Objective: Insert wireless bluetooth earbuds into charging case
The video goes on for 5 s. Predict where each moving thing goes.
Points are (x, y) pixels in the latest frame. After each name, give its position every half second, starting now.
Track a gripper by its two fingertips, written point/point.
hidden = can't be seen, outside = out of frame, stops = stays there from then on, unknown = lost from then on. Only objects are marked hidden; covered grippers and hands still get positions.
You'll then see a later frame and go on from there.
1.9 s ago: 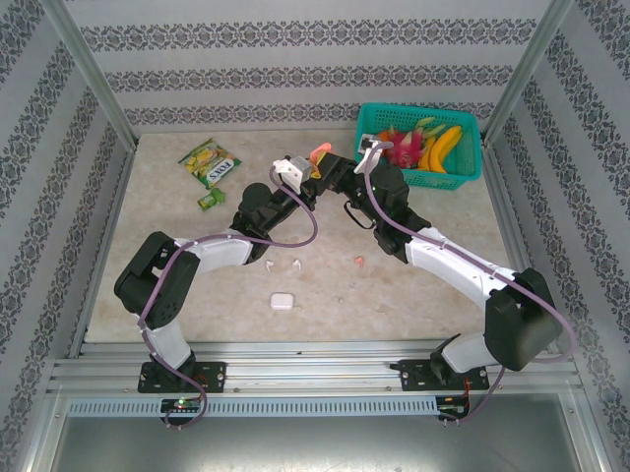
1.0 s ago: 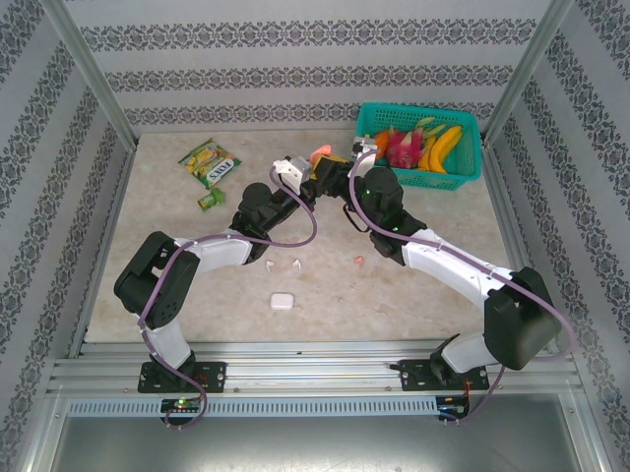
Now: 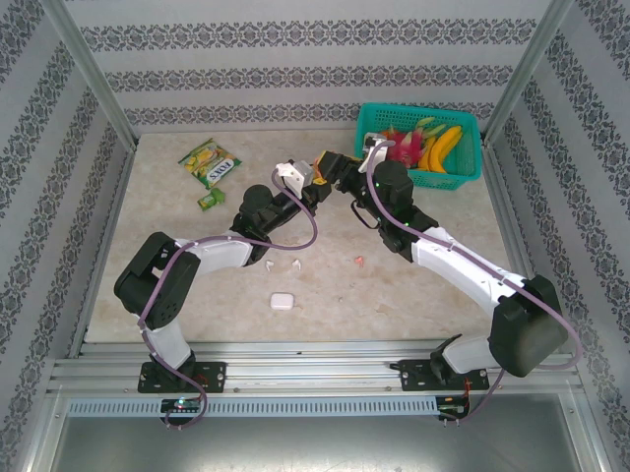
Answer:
pink charging case: (324, 162) (325, 162) (319, 167) (314, 172) (306, 177) (297, 181) stops
pink earbud: hidden (322, 168) (316, 173) (310, 178) (302, 183) (293, 188) stops
robot's left gripper: (330, 169)/(335, 174) (331, 168)/(336, 173) (327, 169)/(332, 175) (318, 175)/(324, 181) (310, 185)/(316, 191) (300, 185)/(306, 192) stops
robot's right gripper: (323, 152)/(338, 155) (334, 147)/(347, 152) (373, 172)/(388, 180) (373, 212)/(405, 221) (361, 231)/(389, 234) (354, 239)/(387, 233) (358, 236)/(389, 234) (353, 259)/(376, 255) (349, 257)/(368, 253) stops

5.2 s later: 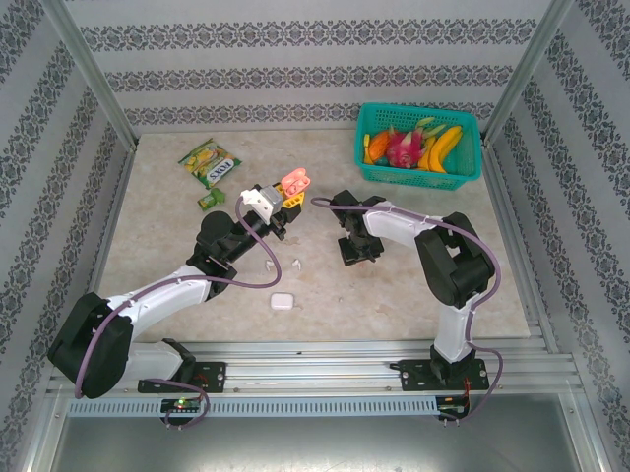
pink charging case: (295, 182) (294, 182) (294, 182) (295, 182) (296, 183) (297, 182) (306, 180) (319, 178) (326, 177) stops
pink earbud: (292, 189) (291, 189) (291, 189) (292, 189) (293, 189) (294, 189) (302, 186) (315, 183) (322, 183) stops
robot's left gripper: (298, 187)/(304, 193) (298, 186)/(304, 193) (298, 186)/(304, 192) (298, 186)/(304, 192) (298, 187)/(304, 193) (300, 188)/(306, 194) (308, 183)/(314, 190) (323, 182)/(328, 189) (331, 181)/(335, 188) (334, 184)/(338, 191) (336, 183)/(340, 190)
robot's right gripper: (352, 260)/(365, 256) (352, 260)/(364, 257) (352, 260)/(362, 258) (355, 260)/(362, 258) (359, 259)/(366, 257) (365, 235)/(373, 234) (373, 184)/(383, 183) (359, 156)/(370, 154) (347, 159)/(356, 155) (339, 169)/(349, 164) (337, 170)/(346, 164)

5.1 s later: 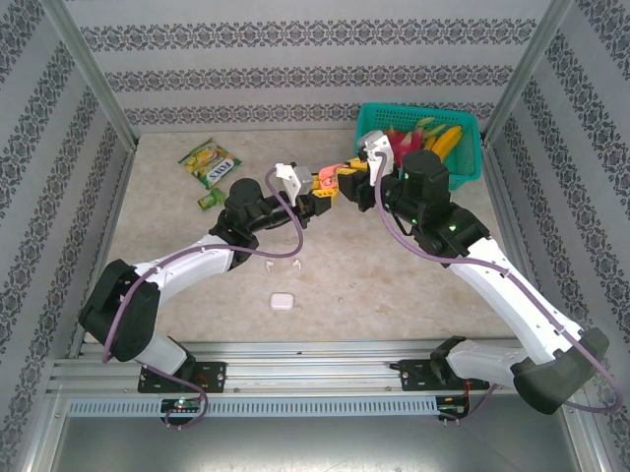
pink earbud: (336, 174) (336, 175) (335, 176) (334, 177) (334, 178) (333, 180) (332, 182) hidden hidden (340, 184) (344, 186)
robot's right gripper: (337, 170)/(346, 163) (338, 167)/(347, 161) (336, 172)/(345, 166) (335, 172)/(344, 166) (336, 173)/(344, 167) (335, 177)/(343, 170) (332, 179)/(343, 170) (332, 179)/(347, 168) (335, 178)/(353, 165) (350, 160)/(371, 151) (342, 136)/(361, 133)

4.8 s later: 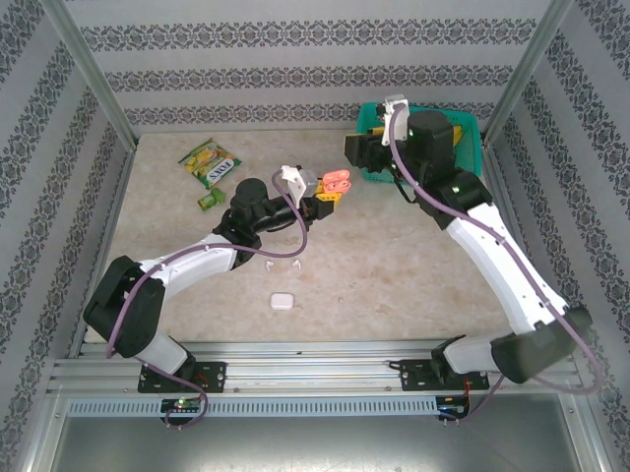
pink charging case: (336, 182) (338, 185) (341, 188) (339, 184) (352, 183) (357, 195) (353, 208) stops
robot's left gripper: (339, 188)/(342, 195) (342, 195)/(346, 202) (343, 192)/(347, 198) (343, 186)/(347, 192) (353, 189)/(357, 194) (364, 192)/(369, 191) (355, 214)/(360, 212) (343, 214)/(364, 205) (305, 184)/(333, 176) (237, 182)/(268, 173) (181, 192)/(206, 169)
robot's right gripper: (348, 137)/(369, 132) (334, 147)/(351, 145) (335, 167)/(349, 164) (350, 172)/(365, 170) (382, 205)/(399, 208) (383, 217)/(400, 222) (383, 218)/(399, 222) (381, 218)/(402, 223) (364, 216)/(397, 222) (305, 253)/(337, 252) (258, 275)/(292, 275)

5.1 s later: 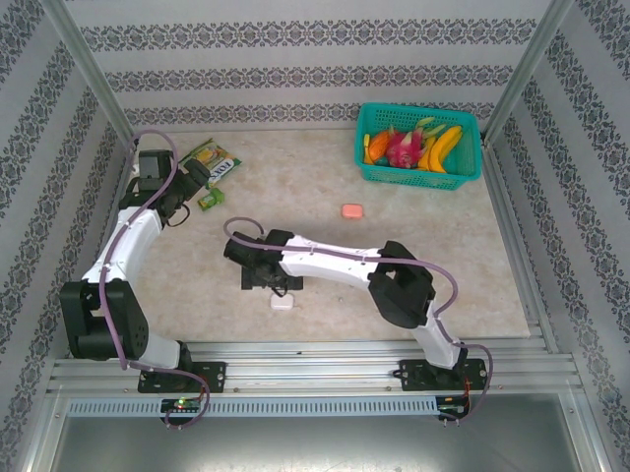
white charging case: (282, 301) (282, 301) (282, 301) (295, 299) (341, 267) (351, 255) (362, 242) (367, 234) (368, 228) stops
robot's left gripper: (179, 196)/(203, 171) (183, 202)/(206, 177) (186, 204)/(208, 180) (190, 203)/(211, 178) (220, 200)/(241, 179) (282, 216)/(303, 204) (315, 224)/(334, 219) (339, 229)/(357, 226) (355, 227)/(366, 225) (362, 224)/(371, 222) (364, 226)/(372, 225)
robot's right gripper: (255, 280)/(290, 280) (269, 298)/(302, 298) (271, 298)/(294, 299) (285, 295)/(306, 298) (331, 261)/(351, 269) (357, 242)/(373, 254) (361, 228)/(375, 243) (365, 222)/(376, 239) (363, 214)/(373, 232) stops

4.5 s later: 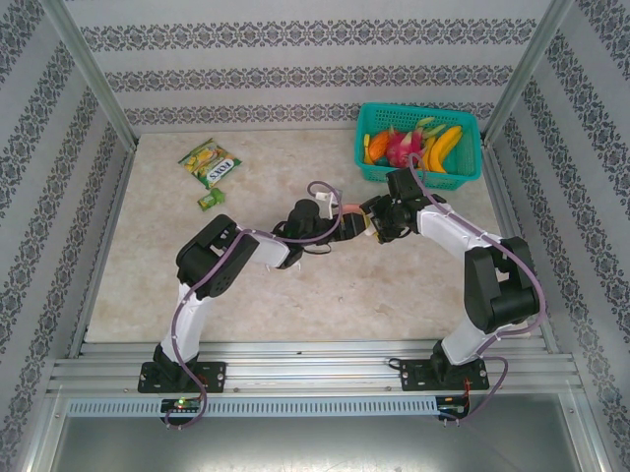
white charging case: (368, 226) (368, 227) (368, 227) (364, 223) (356, 215) (348, 207) (344, 212) (345, 211) stops
robot's left gripper: (361, 224)/(371, 222) (364, 226)/(372, 225) (368, 224)/(373, 223) (369, 224)/(372, 223) (366, 224)/(369, 223) (347, 202)/(349, 201) (346, 211)/(347, 211) stops
robot's right gripper: (364, 212)/(374, 230) (364, 214)/(374, 232) (364, 214)/(373, 232) (364, 212)/(374, 231) (387, 190)/(400, 215) (369, 208)/(387, 218) (350, 216)/(367, 220) (362, 212)/(377, 218) (363, 212)/(377, 217) (357, 209)/(367, 212) (353, 211)/(359, 213)

